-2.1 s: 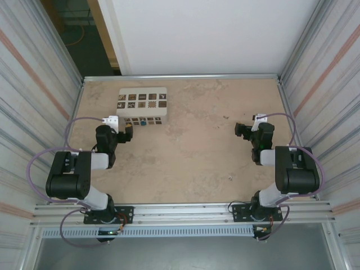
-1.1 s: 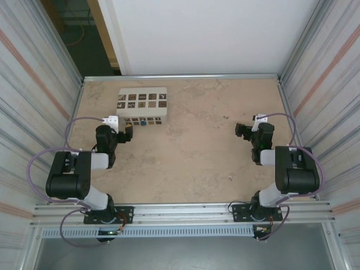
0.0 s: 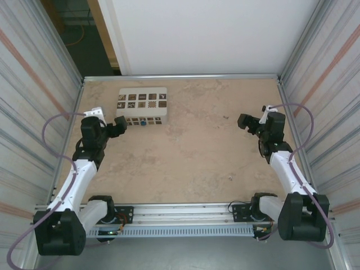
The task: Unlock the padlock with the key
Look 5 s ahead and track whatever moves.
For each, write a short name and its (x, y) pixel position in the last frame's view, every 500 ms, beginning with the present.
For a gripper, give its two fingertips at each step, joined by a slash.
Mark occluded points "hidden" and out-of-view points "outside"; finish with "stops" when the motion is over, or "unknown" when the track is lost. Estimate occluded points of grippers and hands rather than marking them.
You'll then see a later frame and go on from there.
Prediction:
beige box with square pictures: (142, 106) (142, 106) (142, 106) (143, 106) (146, 106) (157, 110) (173, 117) (184, 122) (189, 124) stops
small blue padlock: (143, 123) (143, 123) (143, 123) (144, 123) (147, 123) (155, 127) (170, 135) (180, 139) (183, 141) stops
robot's left gripper: (102, 123)/(121, 118) (104, 122)/(118, 113) (109, 104)/(120, 96) (115, 96)/(123, 90) (124, 100)/(130, 96) (135, 101)/(140, 99) (154, 109)/(160, 108) (167, 112)/(172, 112) (168, 107)/(176, 108) (153, 104)/(163, 107) (152, 134)/(163, 135)
robot's right gripper: (242, 116)/(260, 122) (224, 127)/(239, 133) (221, 127)/(236, 133) (223, 128)/(238, 133) (224, 129)/(240, 133) (226, 128)/(243, 132) (226, 128)/(242, 132) (225, 130)/(241, 135) (229, 137)/(244, 144) (224, 163)/(234, 165) (226, 174)/(231, 175)

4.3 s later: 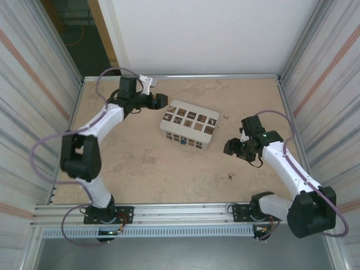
small metal key: (230, 177) (230, 177) (230, 177) (231, 177) hidden hidden hidden hidden (177, 129) (176, 130) (174, 132)
robot's left gripper: (160, 99)/(169, 101) (155, 127)/(166, 130) (150, 133)/(162, 134) (150, 133)/(162, 134) (150, 132)/(162, 133) (149, 131)/(160, 130) (158, 135)/(163, 125) (168, 136)/(167, 122) (174, 134)/(171, 121) (178, 132)/(175, 120) (177, 128)/(175, 121)
robot's right gripper: (227, 151)/(239, 155) (224, 172)/(231, 173) (228, 176)/(232, 176) (228, 176)/(232, 177) (229, 176)/(230, 176) (220, 163)/(220, 163) (205, 138)/(205, 138) (189, 120)/(189, 120) (177, 123)/(177, 123) (172, 125)/(172, 125) (172, 126)/(172, 126)

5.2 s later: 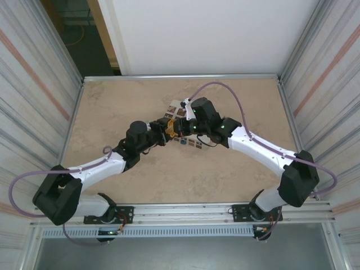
small metal key: (173, 133) hidden hidden (164, 126) (168, 119) (171, 117) (170, 118) (169, 118) (168, 119) (168, 120) (169, 122)
robot's left gripper: (177, 127)/(175, 121) (176, 128)/(176, 125) (174, 126)/(174, 126) (161, 116)/(161, 116) (168, 111)/(169, 111) (169, 110)/(169, 110) (167, 109)/(168, 109) (167, 109)/(168, 109) (167, 108)/(168, 108) (167, 109)/(168, 109) (160, 109)/(167, 109)
robot's right gripper: (173, 126)/(173, 126) (173, 123)/(173, 123) (174, 124)/(174, 124) (181, 119)/(188, 118) (180, 117)/(184, 116) (173, 120)/(175, 118) (170, 122)/(172, 121) (168, 123)/(170, 122) (168, 122)/(169, 121) (168, 122)/(168, 122) (171, 124)/(171, 124)

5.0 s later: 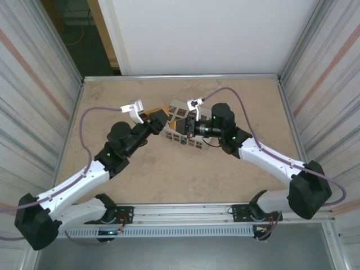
beige box with square pictures: (189, 124) (189, 124) (188, 124) (185, 125) (182, 125) stops
small blue padlock: (183, 141) (183, 141) (183, 141) (179, 141) (175, 141) (173, 142) (173, 142) (173, 142) hidden hidden hidden
small metal key: (169, 122) (188, 118) (195, 121) (190, 122) (185, 123) (182, 124) stops
robot's left gripper: (161, 109)/(167, 109) (146, 128)/(157, 129) (146, 147)/(160, 148) (149, 147)/(162, 147) (147, 147)/(161, 146) (145, 150)/(158, 150) (157, 150)/(168, 154) (165, 143)/(175, 147) (169, 141)/(177, 144) (171, 142)/(178, 144) (173, 142)/(178, 144)
robot's right gripper: (171, 124)/(171, 124) (194, 120)/(194, 120) (197, 123)/(197, 123) (193, 125)/(194, 125) (186, 126)/(186, 126) (183, 127)/(184, 127) stops

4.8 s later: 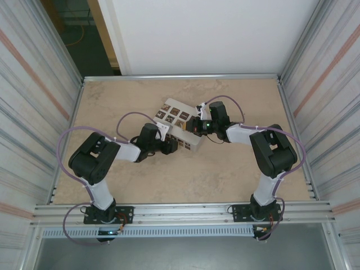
small metal key: (181, 124) (182, 124) (184, 122) (192, 132) (194, 151) (192, 157) (191, 153) (191, 150) (190, 148) (188, 145) (187, 143)
robot's left gripper: (173, 142)/(179, 144) (174, 143)/(178, 144) (177, 143)/(180, 144) (177, 146)/(180, 147) (178, 144)/(181, 144) (179, 144)/(183, 144) (182, 144)/(185, 144) stops
robot's right gripper: (183, 127)/(183, 127) (183, 127)/(183, 127) (185, 125)/(186, 125) (197, 131)/(197, 131) (196, 156)/(196, 156) (194, 159)/(194, 159) (192, 153)/(193, 153) (190, 152)/(191, 152) (191, 151)/(191, 150) (189, 149)/(189, 148) (187, 146)/(187, 146)

